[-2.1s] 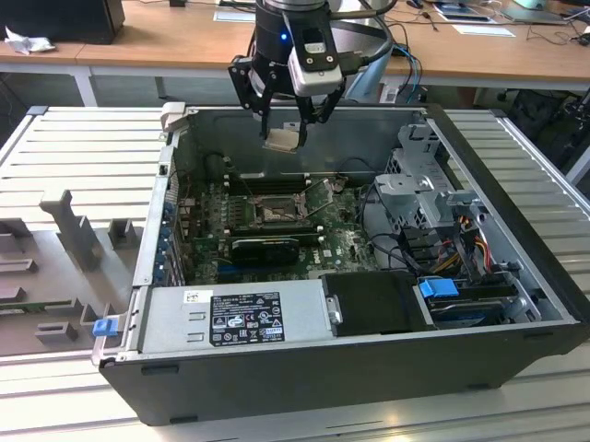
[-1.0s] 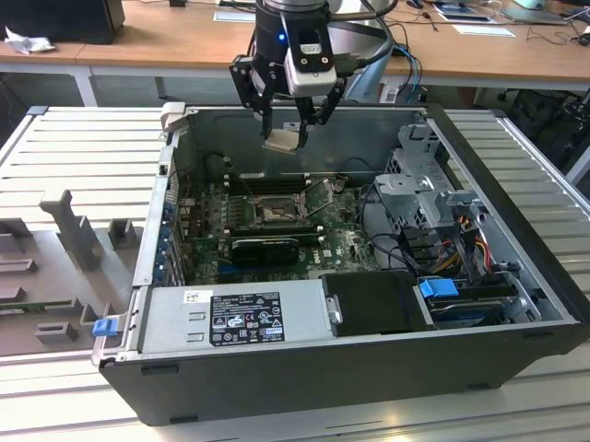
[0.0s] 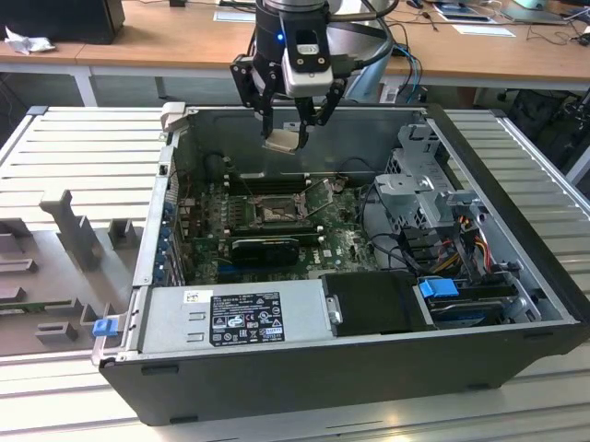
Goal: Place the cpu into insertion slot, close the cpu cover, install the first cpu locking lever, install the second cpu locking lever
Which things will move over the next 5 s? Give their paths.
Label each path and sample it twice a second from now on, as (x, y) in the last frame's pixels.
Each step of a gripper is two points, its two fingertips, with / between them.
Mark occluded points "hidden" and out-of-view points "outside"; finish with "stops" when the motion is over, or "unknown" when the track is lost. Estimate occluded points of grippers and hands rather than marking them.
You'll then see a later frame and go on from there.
silver square CPU: (281, 141) (281, 141) (281, 141) (281, 142) (282, 142) (282, 142) (282, 143) (282, 145) (283, 147) (283, 150) (283, 153)
gripper: (300, 145)/(270, 137) (300, 145)/(270, 137) (300, 146)/(271, 137) (300, 146)/(271, 137) (300, 147)/(272, 138) (301, 148)/(273, 137) (301, 149)/(274, 137) (301, 150)/(276, 137) (301, 153)/(276, 140) (300, 158)/(276, 145) (300, 160)/(276, 146)

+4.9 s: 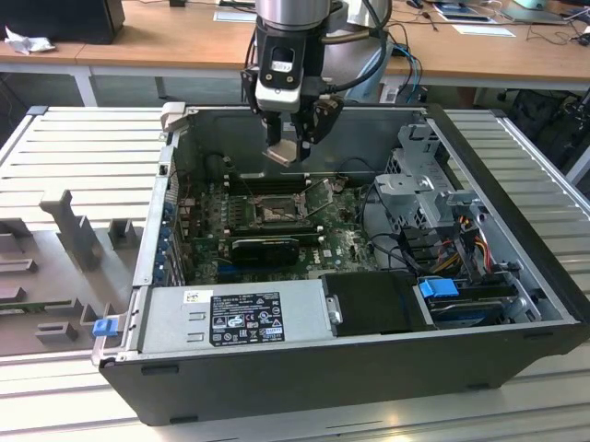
silver square CPU: (283, 153) (283, 154) (284, 155) (284, 157) (284, 159) (283, 163) stops
gripper: (300, 159)/(276, 146) (300, 161)/(277, 147) (300, 163)/(279, 148) (300, 165)/(281, 149) (299, 167)/(281, 151) (299, 172)/(281, 155) stops

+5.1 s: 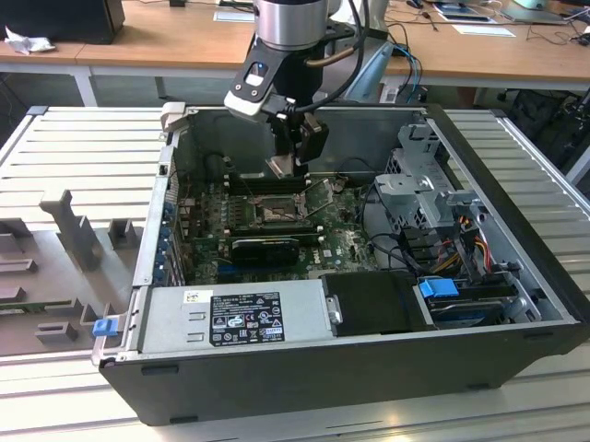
silver square CPU: (283, 166) (283, 166) (283, 167) (283, 168) (283, 169) (283, 170) (283, 172) (283, 173) (283, 175) stops
gripper: (298, 175)/(284, 157) (298, 176)/(284, 158) (297, 177)/(285, 159) (297, 178)/(286, 159) (296, 179)/(288, 160) (295, 181)/(288, 162) (295, 183)/(287, 164) (295, 184)/(287, 165) (295, 186)/(287, 167) stops

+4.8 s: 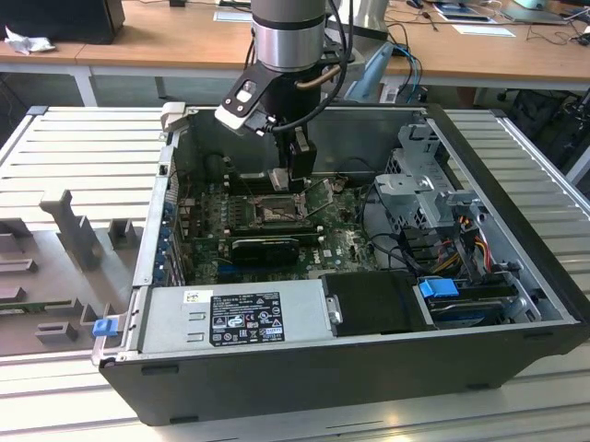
silver square CPU: (283, 179) (283, 180) (283, 182) (283, 184) (281, 185) (280, 187) (279, 191) (279, 197) (278, 200) stops
gripper: (295, 189)/(287, 170) (294, 191)/(287, 172) (293, 194)/(288, 174) (292, 197)/(290, 177) (288, 198)/(286, 178) (287, 199)/(286, 180) (285, 205)/(284, 185) (285, 208)/(283, 189) (285, 212)/(283, 192) stops

